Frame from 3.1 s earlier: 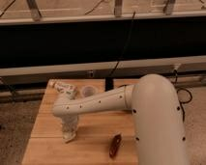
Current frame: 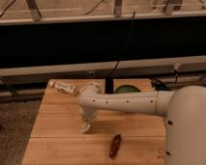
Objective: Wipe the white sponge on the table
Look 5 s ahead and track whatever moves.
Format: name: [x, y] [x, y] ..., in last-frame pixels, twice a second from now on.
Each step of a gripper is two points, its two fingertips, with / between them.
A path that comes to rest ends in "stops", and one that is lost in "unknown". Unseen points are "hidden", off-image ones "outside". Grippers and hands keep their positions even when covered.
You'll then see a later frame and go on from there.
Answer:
white sponge: [86, 128] [88, 129] [89, 130] [87, 136] [84, 142] [76, 144] [71, 142] [70, 135] [69, 127] [75, 128] [82, 129]
robot's right gripper: [88, 122]/[86, 122] [89, 123]/[88, 122] [91, 123]/[89, 123] [90, 129]/[88, 129] [86, 135]/[85, 135] [77, 138]/[76, 138] [69, 135]/[68, 135] [67, 128]/[66, 128] [69, 121]/[68, 121] [77, 119]/[76, 119] [85, 120]/[83, 120]

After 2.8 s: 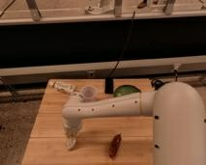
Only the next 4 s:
white sponge: [71, 144] [70, 137] [69, 130] [73, 128] [79, 129] [85, 130] [85, 136] [82, 140] [74, 141]
robot's right gripper: [71, 137]/[70, 138] [67, 131]/[66, 131] [68, 123]/[67, 123] [73, 120]/[72, 120] [82, 119]/[81, 119] [87, 123]/[86, 123] [90, 129]/[89, 129] [83, 135]/[81, 135] [74, 134]/[72, 134]

